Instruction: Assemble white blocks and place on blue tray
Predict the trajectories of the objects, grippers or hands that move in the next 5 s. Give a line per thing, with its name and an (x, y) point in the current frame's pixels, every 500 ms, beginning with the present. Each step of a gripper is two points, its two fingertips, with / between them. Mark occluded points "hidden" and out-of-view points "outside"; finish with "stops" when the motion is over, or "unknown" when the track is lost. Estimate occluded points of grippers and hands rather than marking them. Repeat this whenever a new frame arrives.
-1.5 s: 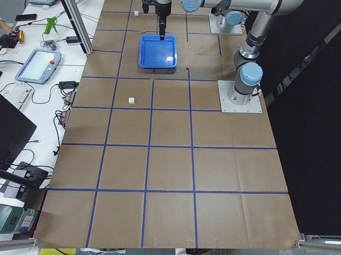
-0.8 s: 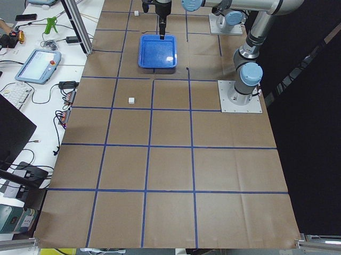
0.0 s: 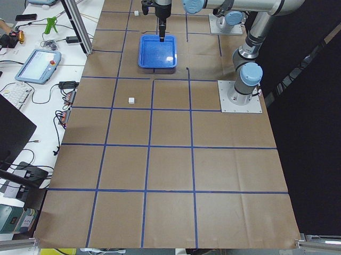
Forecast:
small white block: (132, 100) (132, 100) (132, 100) (132, 100) (132, 100) (132, 97) (135, 86) (138, 75) (142, 66) (150, 61) (158, 56)
robot's left gripper: (162, 41)/(163, 31) (154, 59)/(155, 48) (133, 85)/(134, 74) (128, 100)/(129, 89) (130, 103)/(132, 94) (131, 102)/(132, 96) (131, 101)/(133, 96) (133, 83)/(136, 80) (140, 65)/(144, 63) (151, 54)/(156, 53) (158, 55)/(163, 55)
robot's right gripper: outside outside outside outside outside outside outside outside (139, 9)/(129, 9) (142, 14)/(132, 14) (143, 14)/(133, 15)

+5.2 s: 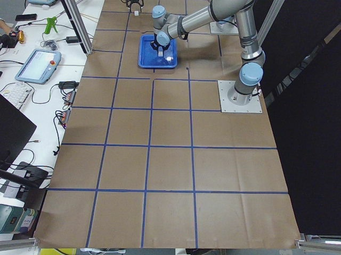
small white block: (136, 13) (136, 13) (135, 12) (136, 11) (141, 9) (146, 11) (149, 22) (153, 33) (156, 41) (158, 46) (158, 49)
robot's left gripper: (160, 55)/(164, 55) (158, 54)/(169, 54) (158, 40)/(171, 40) (163, 23)/(177, 21) (159, 34)/(167, 26) (159, 39)/(161, 30) (162, 38)/(162, 27) stops
robot's right gripper: (143, 14)/(133, 15) (141, 15)/(135, 15) (139, 15)/(136, 15) (139, 12)/(135, 12) (140, 7)/(136, 8) (149, 11)/(145, 11) (155, 21)/(150, 21) (157, 34)/(152, 33) (160, 43)/(156, 42) (162, 47)/(157, 47) (162, 51)/(158, 50)

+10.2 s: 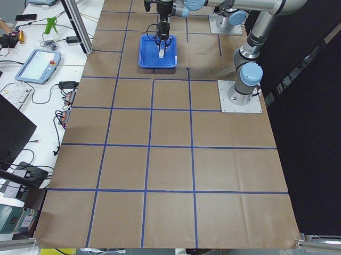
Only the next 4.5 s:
robot's right gripper: (166, 53)/(161, 53) (166, 53)/(160, 53) (165, 50)/(156, 49) (163, 38)/(151, 37) (163, 21)/(153, 20) (162, 9)/(156, 5) outside outside outside outside

